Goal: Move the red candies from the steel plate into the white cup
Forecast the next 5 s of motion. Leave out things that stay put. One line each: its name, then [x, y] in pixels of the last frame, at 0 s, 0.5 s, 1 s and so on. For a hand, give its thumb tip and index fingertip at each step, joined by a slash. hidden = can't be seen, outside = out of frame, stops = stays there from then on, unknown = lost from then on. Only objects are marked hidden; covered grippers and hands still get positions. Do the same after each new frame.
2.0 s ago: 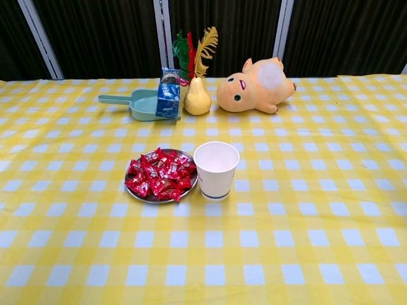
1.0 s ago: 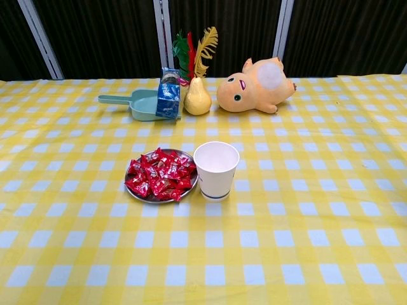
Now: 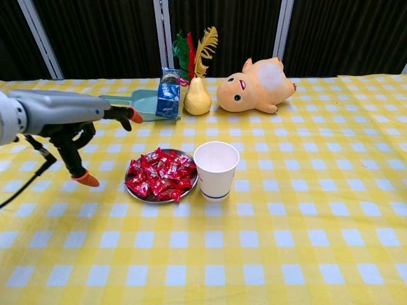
red wrapped candy: [160, 185] [160, 185] [161, 184] [161, 179] [158, 158] [177, 130] [213, 131] [224, 148] [227, 155] [224, 158] [220, 160]
red wrapped candy: [150, 172] [150, 172] [150, 172] [149, 170] [146, 148] [165, 119] [196, 114] hidden hidden hidden [206, 140]
red wrapped candy: [189, 168] [189, 168] [189, 170] [190, 173] [190, 174] stops
robot hand: [99, 185]/[142, 121] [134, 190]/[166, 142] [150, 194]/[172, 155] [155, 191]/[169, 167] [152, 164]/[161, 151] [172, 135]/[180, 124] [207, 136]/[214, 124] [218, 153]/[224, 141] [219, 160]/[225, 147] [217, 163]/[222, 149] [214, 162]/[220, 146]

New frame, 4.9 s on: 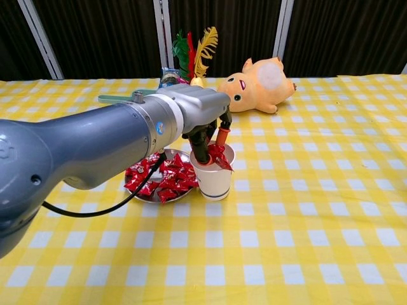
steel plate: [161, 176] [161, 176] [161, 176] [161, 176] [161, 176] [161, 176] [161, 176] [161, 176] [162, 176] [158, 179] [153, 186]
red wrapped candy: [220, 158] [221, 165] [225, 168] [221, 166] stops
red wrapped candy: [205, 141] [212, 136] [221, 153] [215, 160] stops
red wrapped candy: [155, 159] [155, 159] [155, 159] [155, 159] [155, 159] [155, 159] [155, 159] [156, 163] [155, 166] [150, 173] [142, 166]
red wrapped candy: [174, 163] [174, 163] [174, 163] [174, 163] [174, 163] [174, 163] [174, 163] [175, 165] [174, 170] [170, 171] [168, 176]
red wrapped candy: [170, 174] [170, 174] [170, 174] [170, 174] [170, 174] [170, 174] [170, 174] [170, 175] [169, 178] [165, 184] [160, 188]
red wrapped candy: [167, 195] [167, 195] [167, 195] [167, 195] [167, 195] [167, 195] [167, 195] [165, 194] [165, 194] [161, 200] [155, 205]
red wrapped candy: [184, 173] [184, 173] [184, 173] [184, 173] [184, 173] [184, 173] [184, 173] [184, 173] [184, 176] [182, 180] [178, 186]
red wrapped candy: [190, 177] [190, 177] [190, 177] [190, 177] [190, 177] [190, 177] [190, 177] [190, 177] [191, 178] [189, 180] [186, 186]
red wrapped candy: [177, 185] [177, 185] [177, 185] [177, 185] [177, 185] [177, 185] [177, 185] [177, 185] [178, 187] [177, 191] [173, 198]
red wrapped candy: [135, 169] [135, 169] [135, 169] [135, 169] [135, 169] [135, 169] [135, 169] [136, 171] [135, 172] [130, 175] [125, 178]
red wrapped candy: [144, 187] [144, 187] [144, 187] [144, 187] [144, 187] [144, 187] [144, 187] [143, 188] [139, 188] [133, 188] [128, 193]
robot hand: [213, 162]/[219, 147] [217, 163]/[226, 144] [222, 165]/[233, 142] [215, 150]/[230, 119] [161, 157]/[180, 123] [140, 179]/[159, 146] [137, 184]/[157, 149] [149, 194]/[169, 159] [156, 198]/[177, 164] [154, 193]/[166, 175] [151, 185]/[157, 175]

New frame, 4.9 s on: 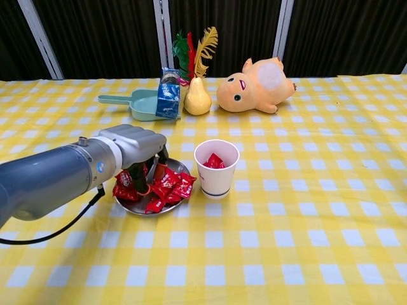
red wrapped candy: [142, 171] [141, 146] [170, 121] [205, 124] [212, 148] [209, 159] stops
red wrapped candy: [169, 177] [164, 172] [163, 171] [163, 171] [163, 171] [163, 171] [163, 171] [163, 171] [164, 173] [159, 180] [149, 178]
red wrapped candy: [161, 187] [156, 189] [155, 189] [155, 189] [155, 189] [155, 189] [155, 189] [155, 189] [154, 188] [149, 190] [143, 183]
robot hand: [151, 190]/[157, 180] [153, 165]/[155, 158] [184, 141]/[184, 134] [218, 144]/[218, 137] [231, 160]/[235, 144] [229, 158]/[237, 133] [200, 155]/[213, 122] [156, 176]/[174, 137] [153, 198]/[168, 166] [155, 198]/[163, 178] [152, 185]/[154, 178]

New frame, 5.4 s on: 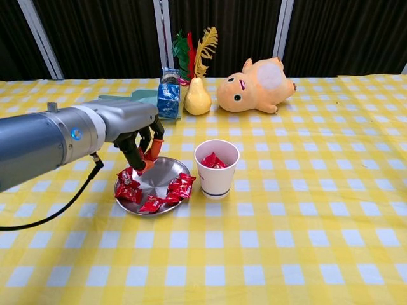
red wrapped candy: [148, 156] [184, 118] [215, 140] [224, 159] stops
red wrapped candy: [142, 163] [177, 126] [205, 144] [211, 157] stops
red wrapped candy: [151, 205] [151, 205] [151, 205] [151, 205] [151, 205] [151, 205] [151, 205] [151, 203] [148, 200] [146, 199] [143, 197]
red wrapped candy: [177, 186] [177, 186] [177, 186] [177, 186] [177, 186] [177, 186] [177, 186] [173, 190] [163, 191] [159, 192] [150, 192]
red wrapped candy: [186, 186] [186, 186] [186, 186] [186, 186] [186, 186] [186, 186] [186, 186] [183, 189] [179, 190] stops
red wrapped candy: [172, 198] [172, 198] [172, 198] [172, 198] [172, 198] [172, 198] [172, 198] [169, 201] [164, 203] [162, 203] [159, 204]
robot hand: [153, 164]/[153, 158] [190, 124]/[189, 118] [221, 140]/[220, 134] [233, 152]/[235, 140] [220, 155]/[229, 129] [177, 167]/[195, 131] [150, 199]/[174, 165] [155, 215]/[176, 183] [150, 214]/[167, 187] [150, 210]/[164, 189] [150, 206]/[154, 194]

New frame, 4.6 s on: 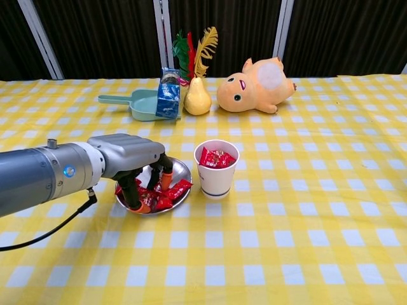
red wrapped candy: [146, 199] [142, 196] [139, 177] [176, 150] [207, 135] [214, 150] [203, 156] stops
red wrapped candy: [158, 192] [148, 193] [143, 173] [179, 146] [211, 132] [225, 149] [224, 154] stops
robot hand: [150, 210]/[164, 190] [150, 205]/[151, 194] [147, 184]/[147, 175] [184, 159]/[183, 149] [216, 144]/[214, 135] [228, 158]/[227, 147] [221, 155]/[229, 132] [201, 140]/[214, 112] [165, 168]/[180, 141] [160, 194]/[178, 168] [163, 205]/[182, 181]

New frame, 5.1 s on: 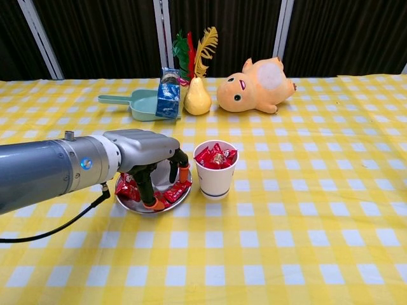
red wrapped candy: [177, 191] [172, 191] [170, 193] [160, 197] [157, 175] [182, 125] [207, 134] [220, 144] [218, 148] stops
red wrapped candy: [158, 200] [155, 199] [152, 198] [140, 200] stops
robot hand: [164, 207]/[182, 183] [160, 201]/[180, 178] [160, 205]/[177, 185] [159, 207]/[169, 194] [162, 182]/[166, 174] [187, 132]/[191, 123] [214, 142]/[218, 132] [228, 150]/[235, 133] [207, 129]/[222, 94] [118, 86]/[132, 33] [11, 62]/[19, 0]

